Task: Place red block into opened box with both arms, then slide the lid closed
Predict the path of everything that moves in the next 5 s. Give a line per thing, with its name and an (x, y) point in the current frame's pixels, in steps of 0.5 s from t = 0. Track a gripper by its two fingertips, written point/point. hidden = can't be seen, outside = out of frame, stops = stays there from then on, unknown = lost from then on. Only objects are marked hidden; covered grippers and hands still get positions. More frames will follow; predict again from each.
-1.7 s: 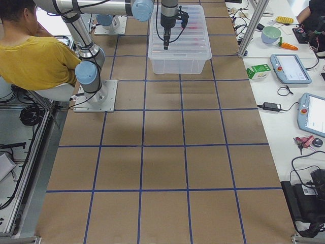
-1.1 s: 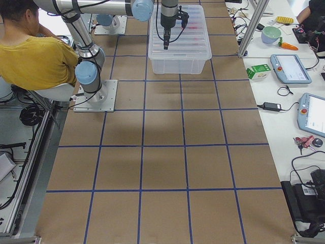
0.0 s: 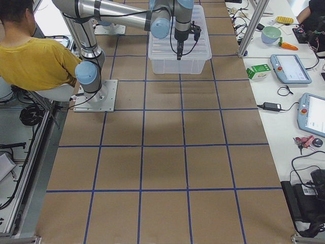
clear plastic box lid: (179, 30) (179, 31) (179, 31) (180, 34) (180, 39) (180, 43) (180, 46) stops
robot's right gripper: (180, 49)/(179, 60) (179, 56)/(179, 66) (179, 58)/(179, 68) (180, 61)/(180, 71) (181, 68)/(182, 79) (181, 74)/(183, 85) (181, 77)/(184, 89) (181, 78)/(184, 90) (182, 74)/(185, 85) (177, 59)/(178, 70) (171, 52)/(170, 63)

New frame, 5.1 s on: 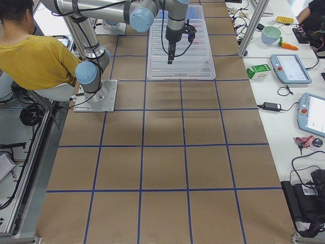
robot's left gripper: outside outside outside/(180, 1) (176, 5)/(178, 9) (175, 9)/(178, 13) (175, 12)/(177, 15) (177, 12)/(178, 13) outside/(180, 1) outside (179, 4)/(179, 6) (177, 14)/(177, 16)

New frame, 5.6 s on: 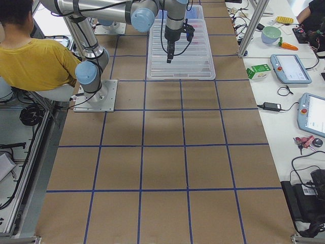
robot's left gripper: (173, 20)/(174, 22) (171, 22)/(172, 24) (171, 24)/(171, 26) (171, 24)/(171, 26) (173, 20)/(173, 24) (178, 8)/(179, 14) outside outside outside stops
robot's right gripper: (169, 52)/(169, 62) (168, 52)/(168, 63) (168, 52)/(168, 63) (169, 53)/(169, 63) (169, 53)/(169, 64) (171, 55)/(170, 66) (177, 68)/(177, 79) (177, 77)/(177, 89) (177, 80)/(177, 91) stops

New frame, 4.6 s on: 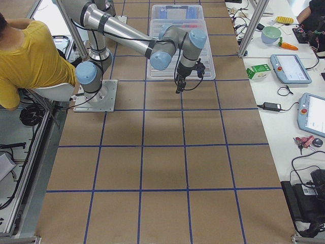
clear plastic box lid: (180, 47) (180, 46) (180, 42) (180, 37) (179, 31) stops
robot's right gripper: (177, 81)/(177, 93) (177, 80)/(177, 92) (178, 77)/(178, 88) (179, 70)/(178, 81) (178, 63)/(177, 73) (179, 60)/(178, 70) (184, 52)/(184, 62) (181, 35)/(179, 46) (175, 32)/(174, 43) stops

